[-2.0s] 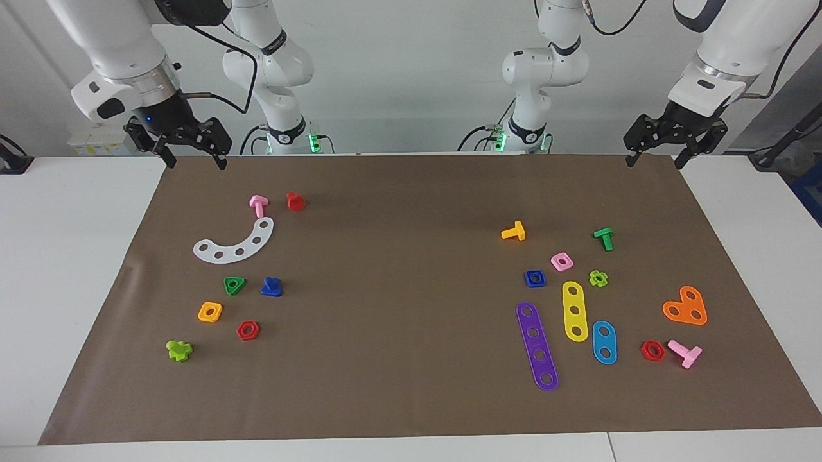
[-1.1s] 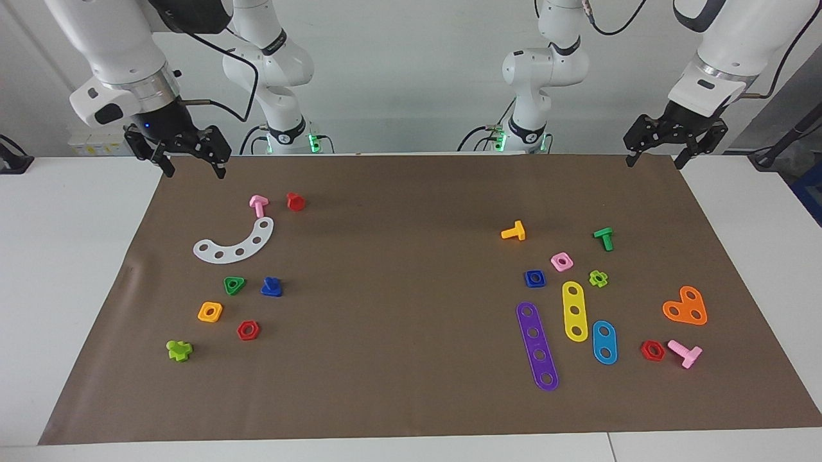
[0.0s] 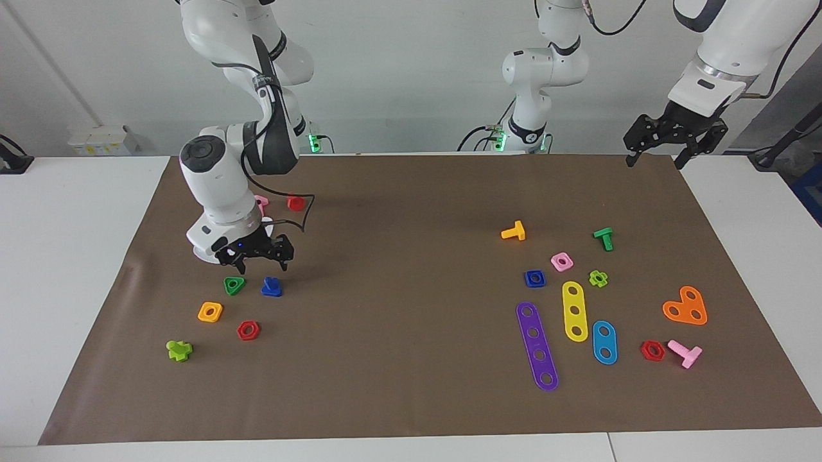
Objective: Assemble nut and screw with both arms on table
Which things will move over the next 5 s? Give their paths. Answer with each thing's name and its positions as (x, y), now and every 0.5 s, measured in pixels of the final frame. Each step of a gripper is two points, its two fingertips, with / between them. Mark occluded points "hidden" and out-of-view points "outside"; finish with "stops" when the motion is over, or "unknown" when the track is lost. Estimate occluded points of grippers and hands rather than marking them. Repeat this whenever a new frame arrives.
blue triangular-head screw: (271, 287) (271, 287) (271, 287) (271, 287) (271, 287) (271, 287) (271, 287) (270, 287) (263, 274) (310, 264) (376, 262)
robot's right gripper: (244, 271)/(283, 268) (249, 283)/(286, 278) (252, 288)/(289, 283) (260, 290)/(283, 286) (262, 290)/(277, 288) (261, 290)/(275, 288) (264, 289)/(276, 288) (266, 289)/(274, 288) (255, 278)/(263, 277) (301, 263)/(310, 263) (387, 260)/(395, 260)

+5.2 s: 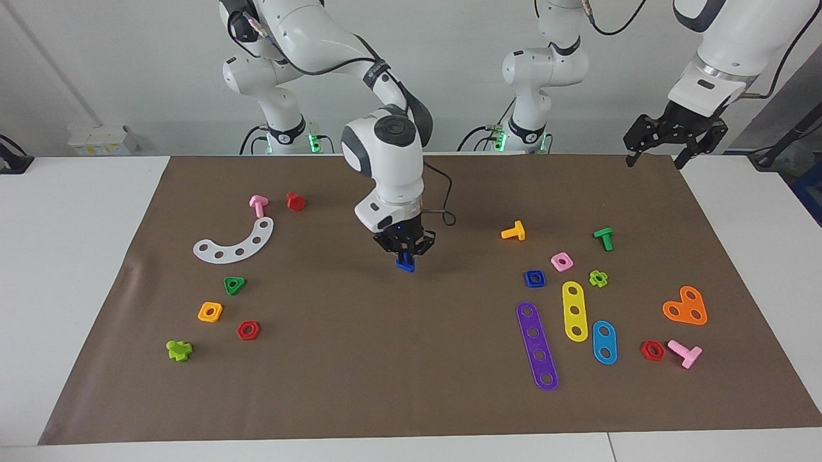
blue triangular-head screw: (406, 262) (425, 278) (428, 284) stops
robot's left gripper: (633, 163)/(679, 164) (633, 163)/(679, 164) (633, 163)/(679, 164) (632, 163)/(677, 164) (625, 171)/(671, 173) (600, 200)/(643, 202) (562, 243)/(601, 246) (539, 265)/(574, 267) (523, 285)/(555, 285) (527, 284)/(551, 284) (532, 283)/(548, 282)
robot's right gripper: (402, 262)/(409, 263) (422, 277)/(430, 278) (426, 283)/(433, 284) (418, 283)/(442, 286) (401, 278)/(438, 285) (293, 264)/(335, 274) (202, 229)/(247, 237) (174, 177)/(221, 181) (176, 178)/(223, 180) (176, 176)/(224, 178) (178, 173)/(226, 174)

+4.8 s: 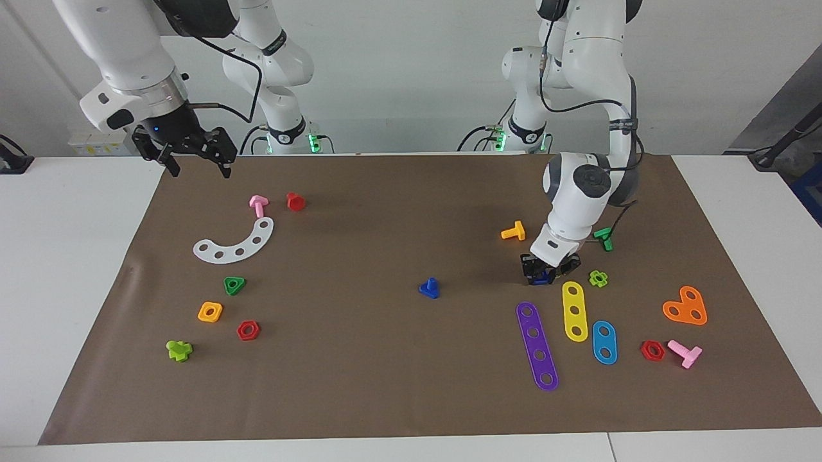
blue square nut: (538, 277) (526, 283) (492, 288) (462, 286) (440, 282) (435, 283) (434, 282) (437, 276) (434, 277) stops
robot's left gripper: (532, 281)/(549, 281) (517, 289)/(535, 289) (485, 297)/(504, 298) (444, 287)/(463, 290) (429, 284)/(447, 287) stops

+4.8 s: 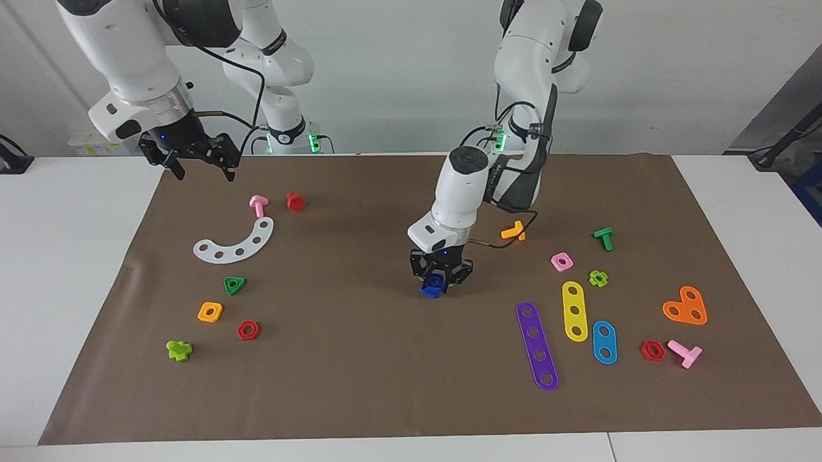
robot's left gripper: (426, 287)/(443, 290) (426, 287)/(443, 290) (427, 283)/(445, 287) (424, 283)/(442, 287) (423, 285)/(441, 288) (420, 277)/(456, 284) (505, 252)/(544, 255) (587, 226)/(629, 227) (626, 186)/(673, 185) (630, 172)/(677, 171) (626, 167)/(671, 167)
robot's right gripper: (183, 176)/(229, 177) (183, 176)/(230, 178) (183, 176)/(230, 178) (183, 176)/(230, 177) (183, 175)/(230, 177) (183, 175)/(230, 176) (183, 175)/(230, 176) (182, 174)/(229, 176) (174, 160)/(222, 162) stops

